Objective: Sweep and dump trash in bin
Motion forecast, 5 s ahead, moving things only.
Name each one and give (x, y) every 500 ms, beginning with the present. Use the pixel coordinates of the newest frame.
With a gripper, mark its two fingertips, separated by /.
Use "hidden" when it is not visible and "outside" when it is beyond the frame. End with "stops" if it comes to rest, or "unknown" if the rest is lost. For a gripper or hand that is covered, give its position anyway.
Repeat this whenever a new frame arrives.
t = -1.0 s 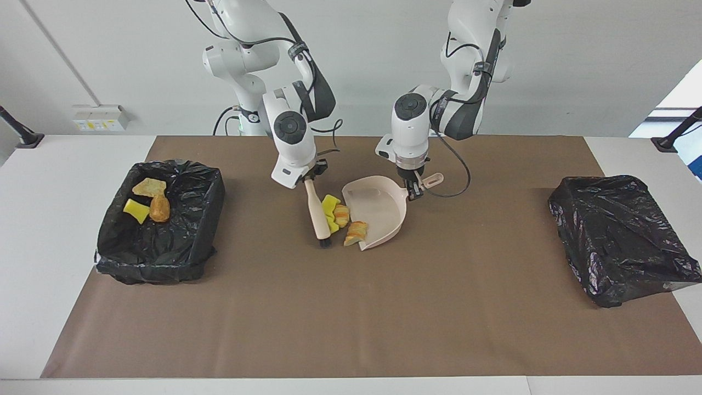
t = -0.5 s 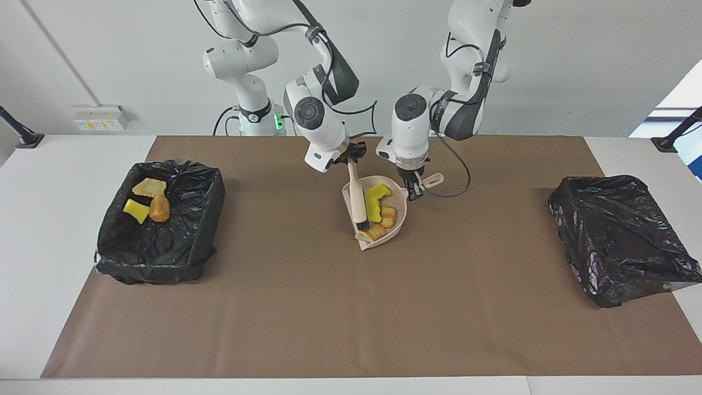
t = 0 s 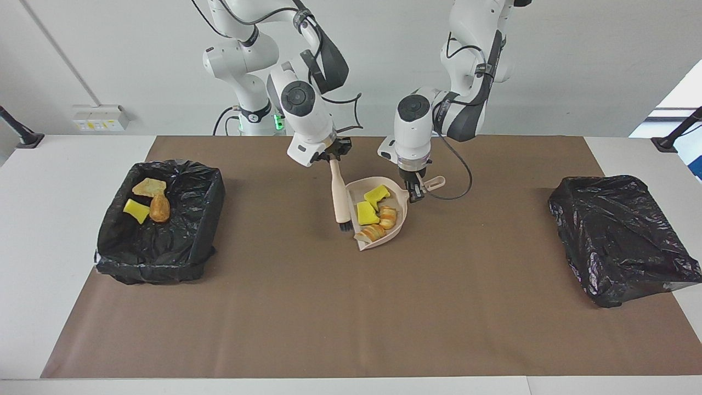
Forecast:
beige hand brush: (339, 193) (298, 210) (325, 187) (336, 180) (342, 178) stops
pale pink dustpan: (378, 210) (393, 215) (455, 201) (523, 195) (593, 192) (648, 200) (664, 206) (677, 196) (656, 191) (573, 227) (488, 252)
yellow sponge piece: (377, 195) (391, 200) (450, 184) (517, 178) (585, 176) (638, 182) (643, 188) (609, 202) stops
yellow sponge piece: (367, 213) (379, 217) (438, 201) (506, 196) (576, 193) (629, 201) (635, 211) (615, 225) stops
small striped croissant: (387, 217) (400, 222) (461, 210) (531, 204) (603, 200) (659, 208) (665, 216) (636, 230) stops
golden bread piece: (371, 233) (382, 238) (442, 224) (513, 219) (587, 216) (640, 225) (646, 235) (631, 252) stops
robot's left gripper: (409, 194)/(412, 202) (425, 200)/(427, 209) (488, 189)/(491, 198) (564, 177)/(570, 185) (639, 172)/(647, 180) (700, 181)/outside outside outside outside (623, 199)/(631, 209) (509, 220)/(519, 226)
robot's right gripper: (330, 161)/(338, 159) (289, 176)/(298, 175) (318, 154)/(326, 154) (341, 143)/(348, 143) (338, 143)/(346, 143) (343, 158)/(351, 157) (340, 158)/(354, 158) (330, 163)/(357, 162) (286, 185)/(317, 187) (244, 170)/(279, 172) (197, 144)/(235, 146)

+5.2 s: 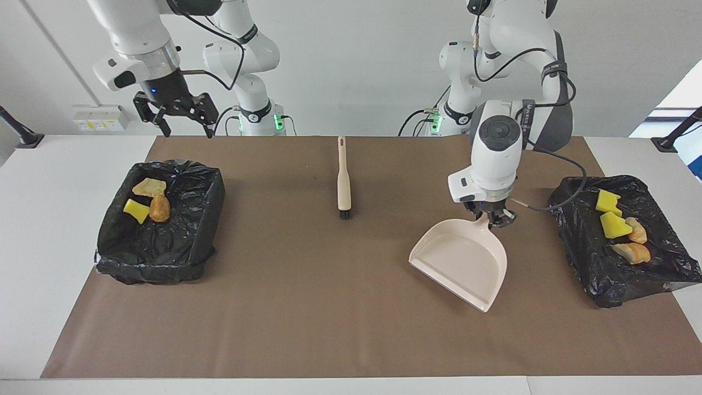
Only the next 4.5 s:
pale pink dustpan: (462, 259) (406, 255) (372, 267) (358, 275) (345, 272) stops
robot's left gripper: (482, 221)/(492, 226) (411, 215)/(422, 218) (366, 233)/(377, 234) (354, 239)/(365, 240) (342, 237)/(356, 238) (365, 226)/(398, 226) (441, 172)/(475, 173) (499, 119)/(539, 122) (525, 114)/(565, 117) (527, 110)/(568, 113)
robot's right gripper: (173, 136)/(212, 137) (149, 129)/(188, 130) (150, 127)/(190, 128) (146, 123)/(184, 125) (148, 124)/(187, 126) stops

